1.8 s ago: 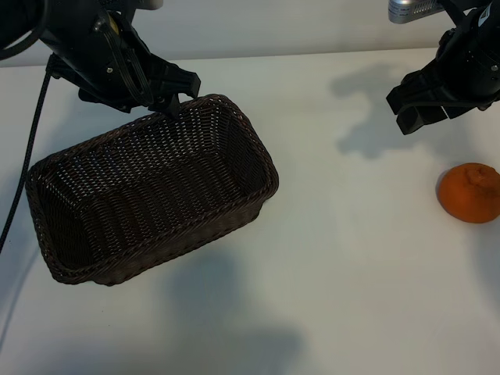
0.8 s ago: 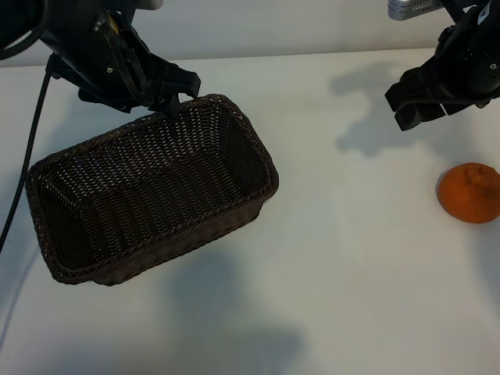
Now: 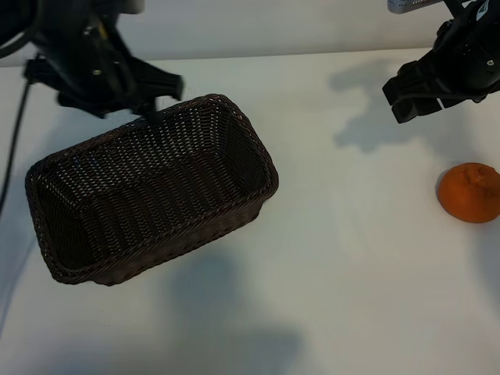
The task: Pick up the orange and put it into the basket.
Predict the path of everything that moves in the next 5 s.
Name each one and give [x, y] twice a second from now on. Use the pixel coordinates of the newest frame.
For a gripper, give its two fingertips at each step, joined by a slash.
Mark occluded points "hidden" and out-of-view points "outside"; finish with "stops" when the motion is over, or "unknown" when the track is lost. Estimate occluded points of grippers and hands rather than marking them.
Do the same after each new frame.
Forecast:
dark brown wicker basket: [152, 190] [152, 190] [152, 190] [152, 190] [156, 189] [159, 188] [160, 186] [154, 183] [164, 147] [176, 100] [216, 112]
robot's left gripper: [110, 110]/[154, 115] [2, 178]/[56, 172] outside/[48, 214] [36, 236]/[77, 220] [53, 250]/[92, 235] [66, 243]/[84, 236] [66, 236]/[82, 230] [56, 215]/[66, 211] [65, 180]/[74, 176] [82, 130]/[91, 126] [156, 119]/[165, 117]
robot's right gripper: [402, 114]/[441, 102] [399, 111]/[438, 99] [399, 111]/[438, 99] [398, 111]/[436, 100] [397, 111]/[435, 100] [394, 111]/[432, 101] [396, 110]/[429, 102] stops

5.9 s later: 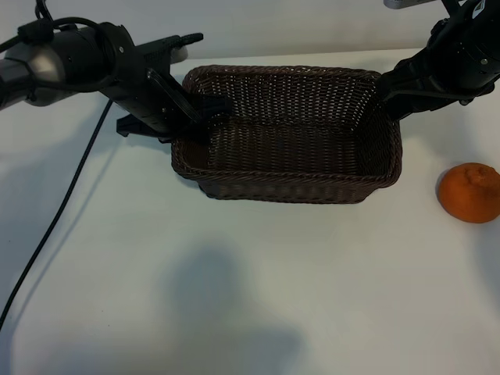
robot's left gripper: [204, 141]/[213, 139] [207, 147]/[216, 145] [186, 145]/[224, 139] [140, 113]/[182, 113] [27, 76]/[75, 76] outside outside outside outside outside outside
robot's right gripper: [395, 112]/[428, 104] [395, 112]/[428, 104] [395, 113]/[428, 104] [396, 116]/[430, 108] [397, 119]/[430, 110] [397, 119]/[430, 110] [397, 119]/[430, 110] [397, 118]/[430, 109] [396, 115]/[429, 106] [396, 114]/[429, 106] [406, 102]/[440, 92]

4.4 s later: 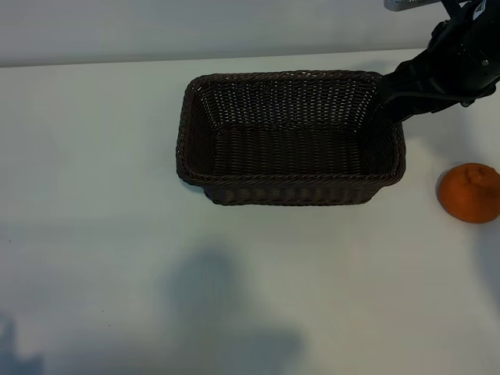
orange: [471, 193] [471, 193] [471, 193] [471, 193] [471, 193] [472, 193] [478, 188] [489, 151] [484, 88] [421, 94] [340, 118]
robot's right gripper: [396, 115]/[429, 106] [398, 103]/[432, 93] [452, 101]/[491, 90] [468, 149]/outside [464, 170]/outside [454, 179]/[488, 176] [476, 185]/[482, 184] [498, 136]/outside [495, 70]/outside [409, 77]/[414, 76] [301, 105]/[306, 104]

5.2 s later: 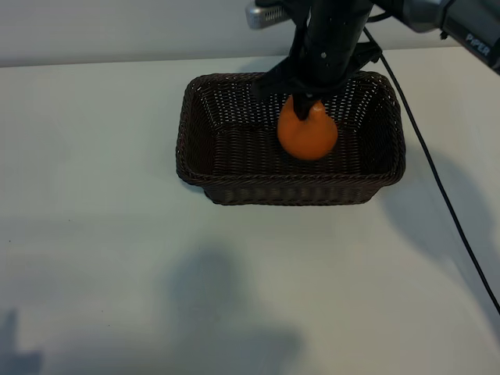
orange: [307, 128] [306, 142] [306, 156] stops
robot's right gripper: [300, 113]/[304, 112] [294, 138]/[310, 131] [287, 134]/[313, 125] [325, 67]/[354, 60] [461, 22]/[492, 21] outside outside outside outside outside outside

